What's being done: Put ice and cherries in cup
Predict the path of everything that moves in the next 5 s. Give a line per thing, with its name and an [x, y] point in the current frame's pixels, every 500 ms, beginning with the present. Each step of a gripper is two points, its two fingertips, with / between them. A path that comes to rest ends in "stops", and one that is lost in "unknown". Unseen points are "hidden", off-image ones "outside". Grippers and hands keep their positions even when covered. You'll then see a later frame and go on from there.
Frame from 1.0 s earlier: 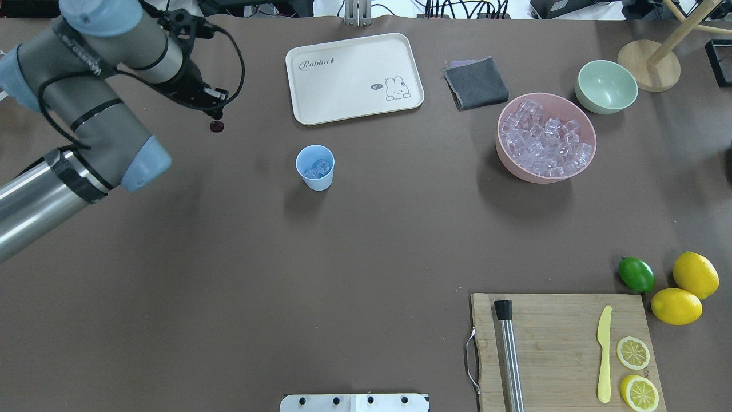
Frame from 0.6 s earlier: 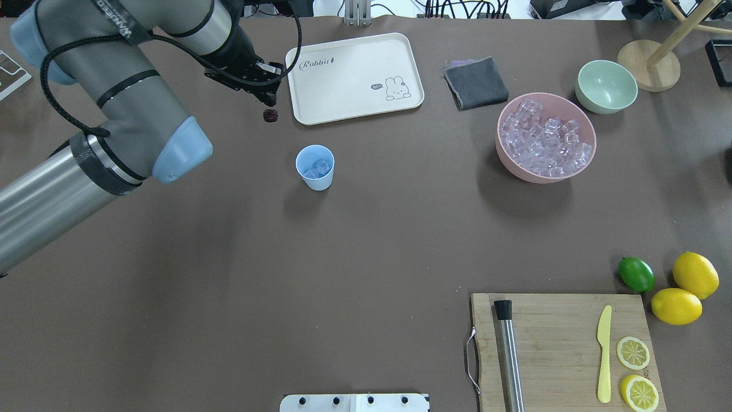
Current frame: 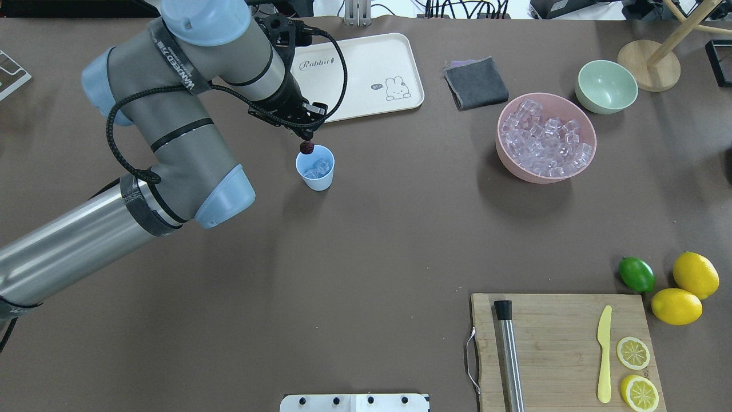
dark red cherries: [307, 145] [310, 157] [319, 165] stops
robot's left gripper: [302, 131]/[309, 132] [305, 144]/[312, 145] [280, 138]/[316, 144] [119, 82]/[163, 94] outside outside outside outside outside outside outside

